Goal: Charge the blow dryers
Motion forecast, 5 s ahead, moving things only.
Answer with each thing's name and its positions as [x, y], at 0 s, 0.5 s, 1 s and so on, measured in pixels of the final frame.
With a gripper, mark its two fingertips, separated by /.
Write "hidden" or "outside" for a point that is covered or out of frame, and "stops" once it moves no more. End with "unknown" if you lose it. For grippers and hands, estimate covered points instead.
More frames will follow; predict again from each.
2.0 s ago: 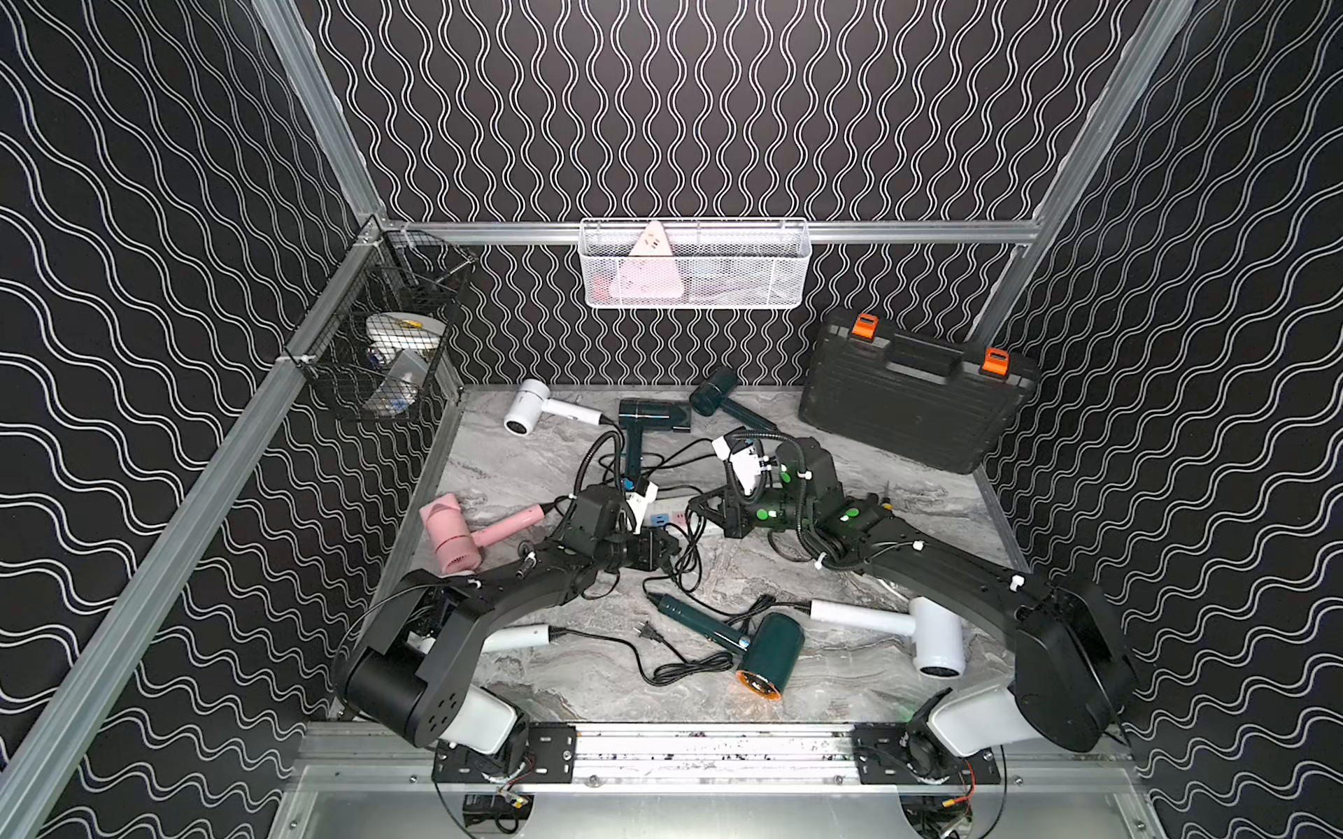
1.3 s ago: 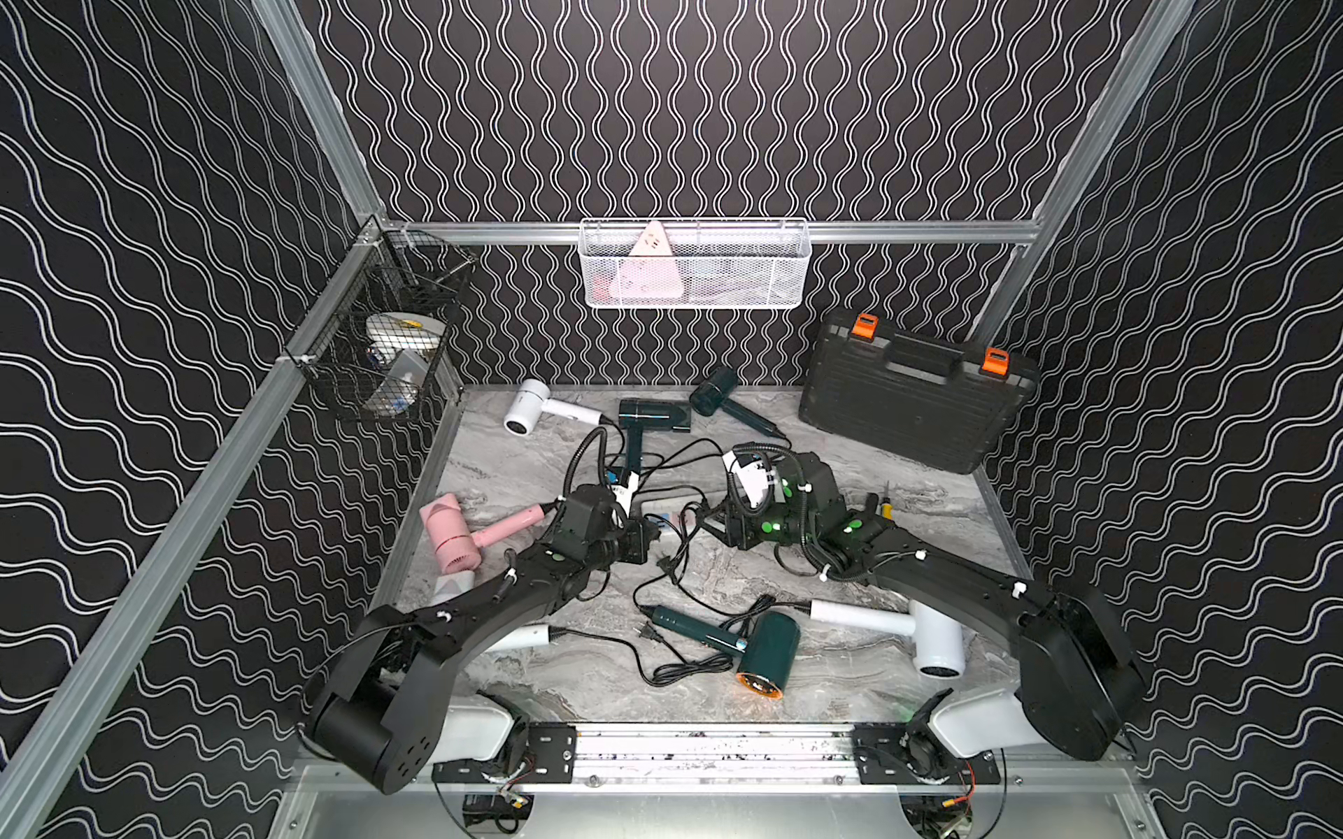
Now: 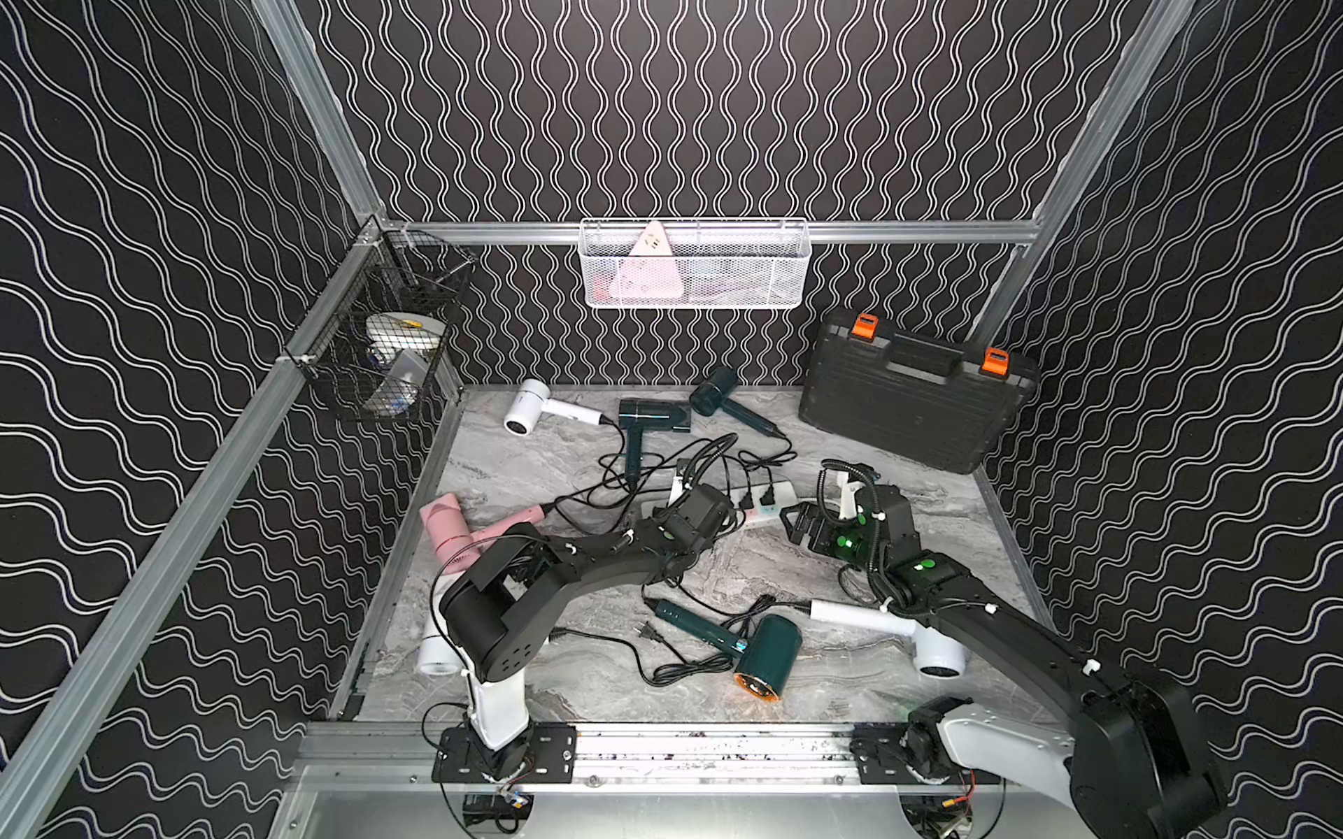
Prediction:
robot's left gripper: [680, 510]/[689, 511] [678, 503]/[687, 503] [678, 503]/[687, 503] [678, 506]/[686, 506] [679, 506]/[688, 507] [679, 509]/[687, 510] [678, 514]/[686, 515] [678, 514]/[686, 515] [670, 525]/[697, 529] [638, 510]/[692, 517] [612, 520]/[666, 523]
robot's right gripper: [782, 513]/[824, 525] [781, 514]/[823, 527] [781, 514]/[823, 527] [781, 514]/[823, 527] [783, 512]/[825, 526] [785, 510]/[826, 524] [785, 510]/[826, 525] [785, 512]/[827, 526] [784, 507]/[826, 522] [791, 504]/[834, 520] [811, 509]/[857, 526]

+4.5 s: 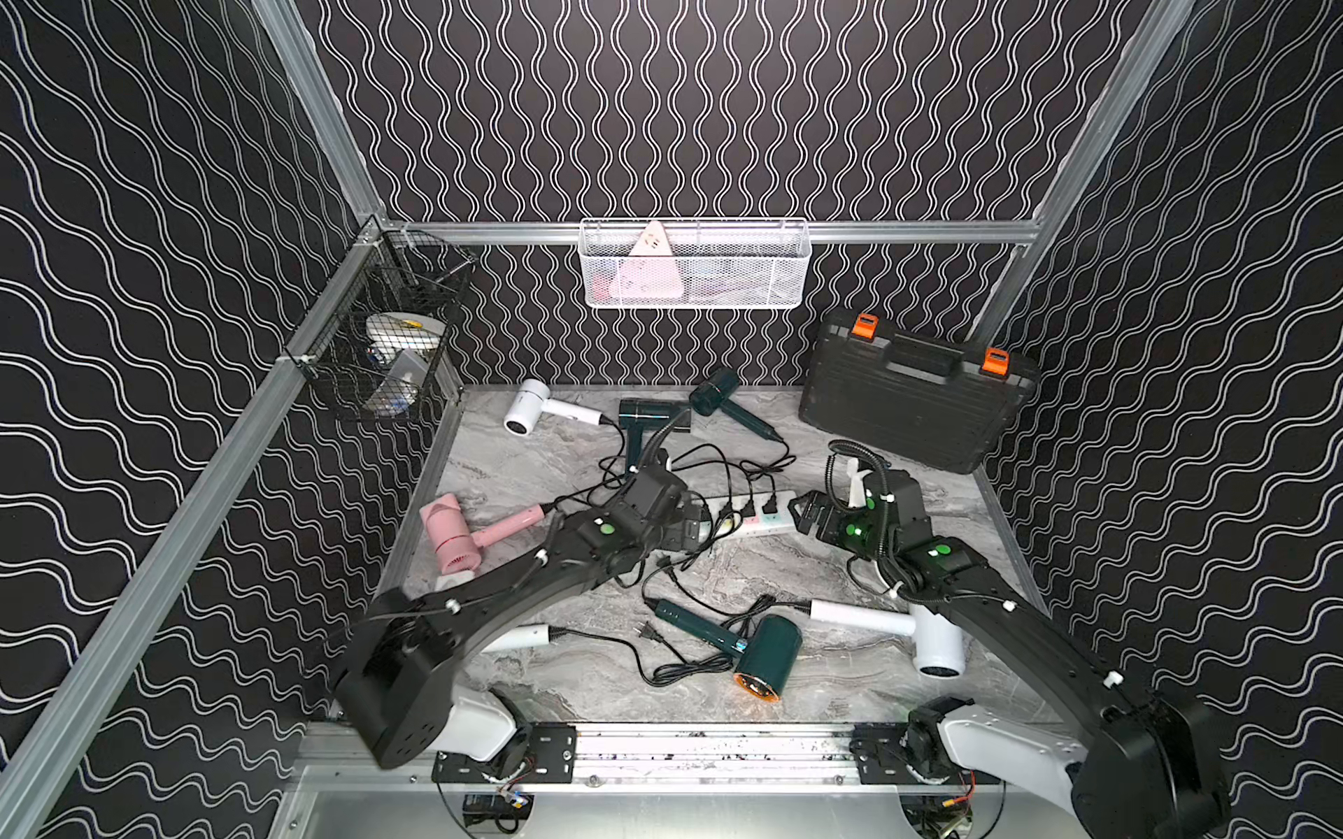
robot's left gripper: [638, 510]/[692, 517] [612, 520]/[666, 523] [601, 529]/[651, 524] [598, 531]/[646, 524] [594, 529]/[642, 521] [590, 528]/[638, 519] [589, 527]/[637, 518] [588, 527]/[636, 518] [584, 527]/[632, 516] stops
robot's right gripper: [791, 504]/[834, 520] [811, 509]/[857, 526] [790, 542]/[828, 557] [775, 546]/[800, 556] [774, 550]/[802, 558] [726, 550]/[749, 551] [712, 534]/[731, 533] [708, 526]/[731, 523] [685, 581]/[708, 570] [680, 636]/[706, 613] [692, 627]/[702, 617]

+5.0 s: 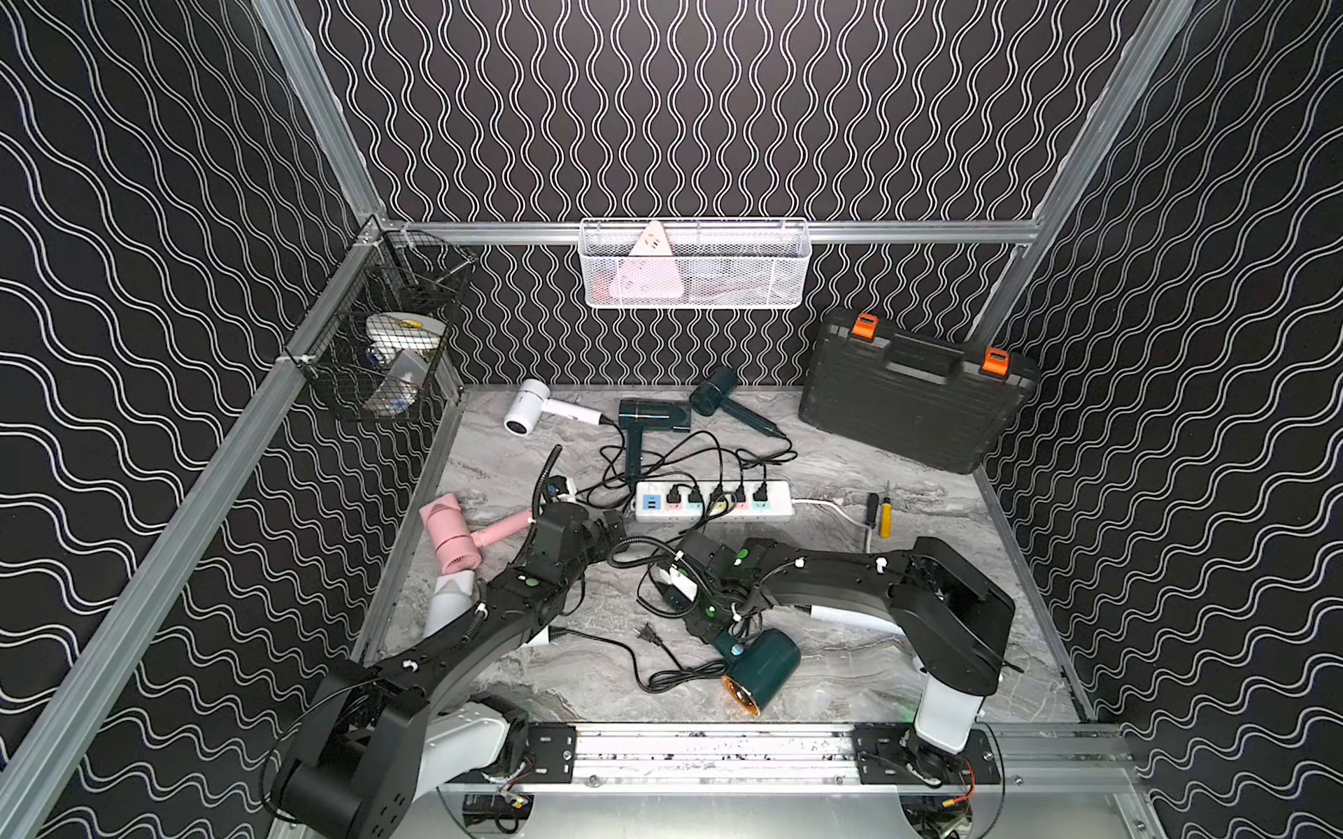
dark green blow dryer with orange nozzle: [739, 652] [749, 633] [778, 626] [801, 604] [820, 568] [834, 521] [848, 484] [859, 472] [860, 469] [851, 468] [848, 482]
yellow utility knife: [886, 514] [886, 514] [886, 514] hidden hidden [886, 514] [886, 514] [902, 527] [918, 540] stops
robot's right gripper: [692, 629]/[703, 618] [696, 609]/[709, 596] [731, 582]/[746, 573] [741, 557]/[757, 547] [762, 558]/[768, 541] [785, 516]/[788, 501] [804, 491]/[803, 475] [826, 475]/[823, 459] [825, 479]/[828, 432] [802, 443]/[834, 411] [783, 433]/[824, 421]

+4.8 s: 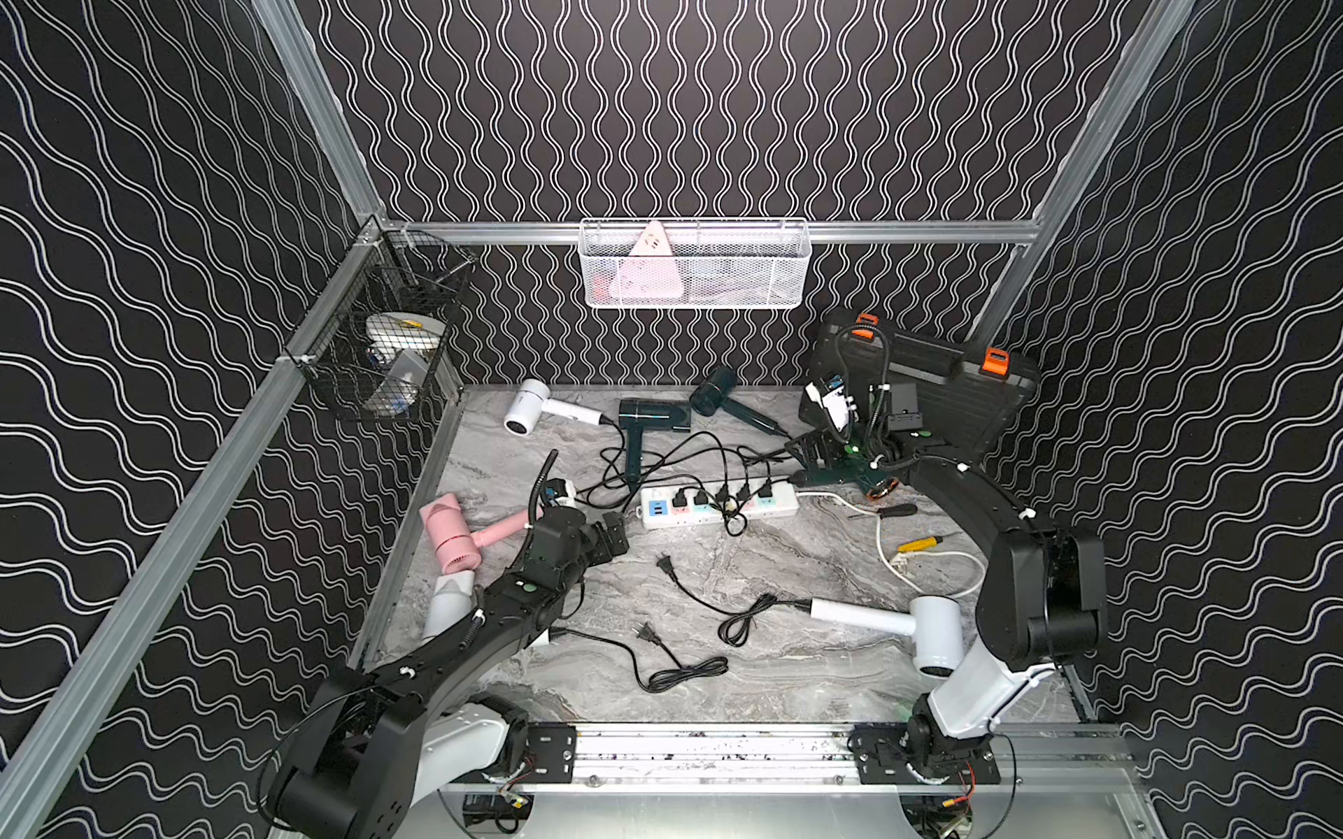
robot's left gripper: [575, 530]/[622, 517] [575, 529]/[621, 516] [575, 529]/[621, 515] [573, 530]/[620, 516] [572, 535]/[618, 519] [572, 536]/[616, 518] [572, 536]/[616, 518] [572, 536]/[616, 518] [574, 536]/[619, 519] [602, 518]/[640, 506] [643, 477]/[666, 470]
robot's right gripper: [786, 446]/[823, 424] [786, 431]/[826, 438] [786, 476]/[826, 489] [752, 519]/[789, 524] [670, 585]/[706, 568] [672, 581]/[688, 574] [661, 573]/[677, 566] [664, 570]/[674, 566] [677, 567]/[687, 564] [734, 540]/[744, 539] [769, 532]/[779, 532]

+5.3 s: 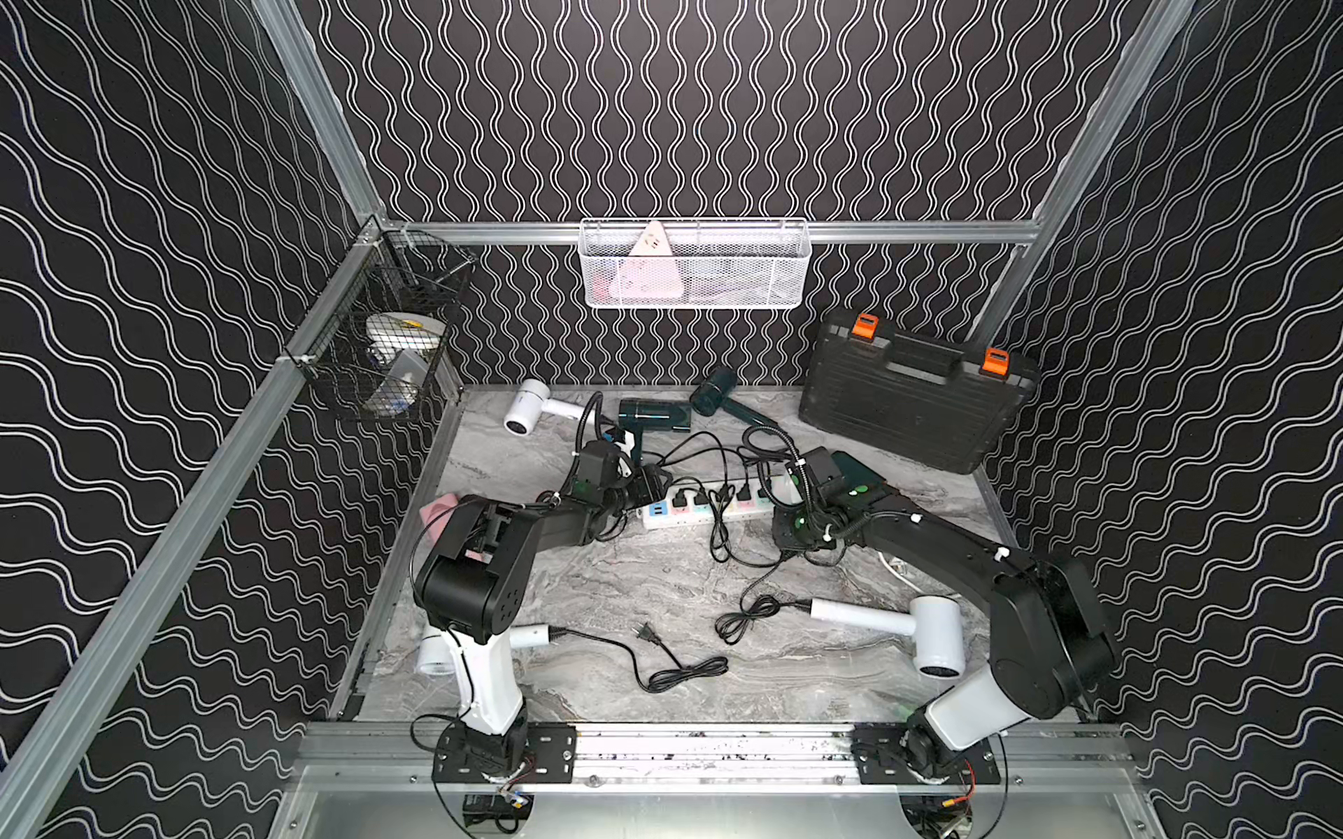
robot's left gripper: [650, 484]/[672, 477] [647, 497]/[670, 490] [648, 507]/[673, 500] [658, 488]/[684, 481] [645, 474]/[673, 469] [658, 479]/[681, 476] [662, 508]/[685, 505] [648, 504]/[677, 503] [654, 506]/[682, 505] [665, 462]/[693, 462] [726, 447]/[747, 447]

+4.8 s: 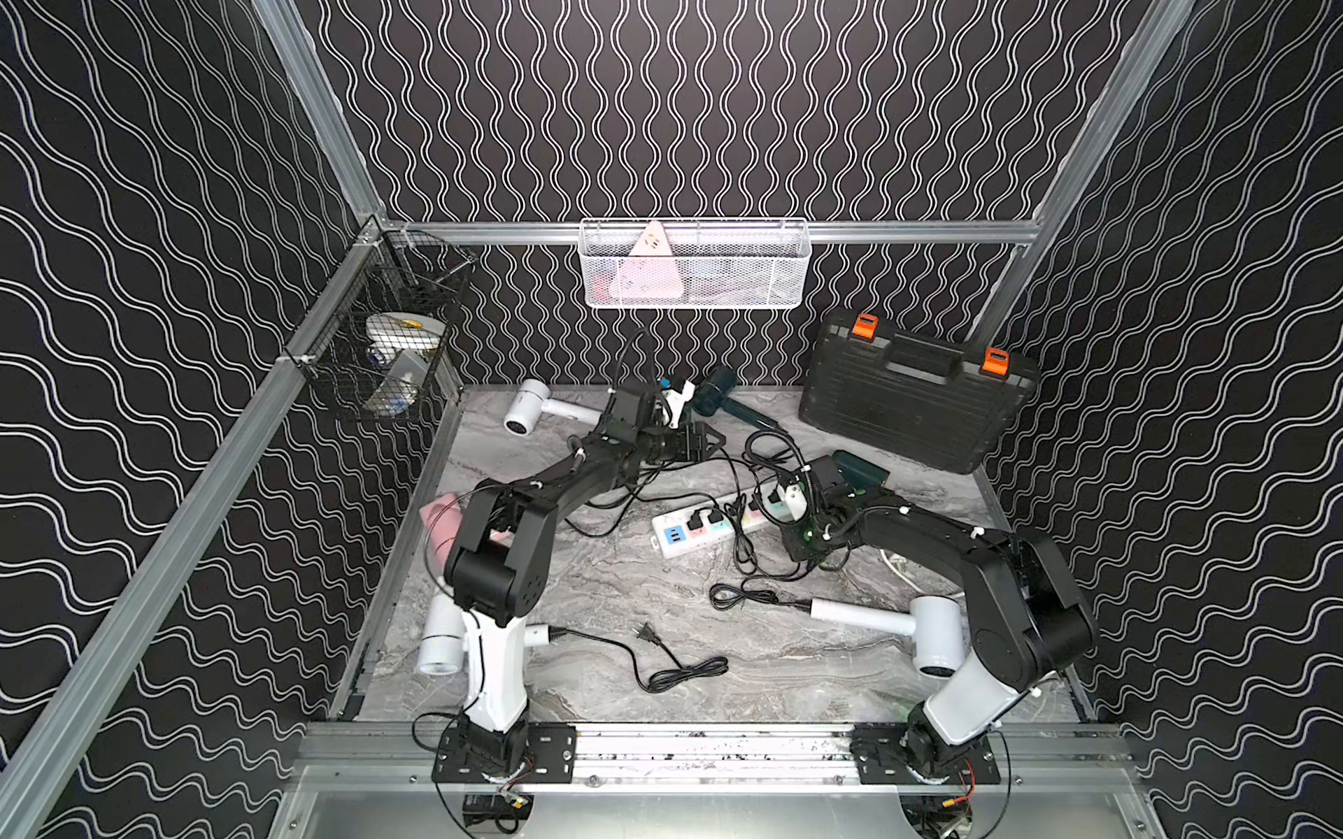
robot's left gripper: [703, 440]/[726, 440] [727, 471]/[750, 468] [730, 495]/[753, 493] [737, 496]/[757, 493] [740, 495]/[758, 492] [741, 495]/[759, 492] [743, 495]/[760, 493] [744, 493]/[761, 492] [735, 497]/[753, 498] [726, 500]/[744, 499] [708, 486]/[730, 485]
robot's right gripper: [788, 548]/[797, 545] [780, 545]/[789, 542] [766, 542]/[775, 538] [767, 543]/[776, 539] [769, 539]/[777, 535] [767, 538]/[776, 535] [768, 532]/[777, 528] [766, 529]/[774, 525] [757, 533]/[765, 529] [750, 534]/[757, 530] [747, 529]/[755, 525]

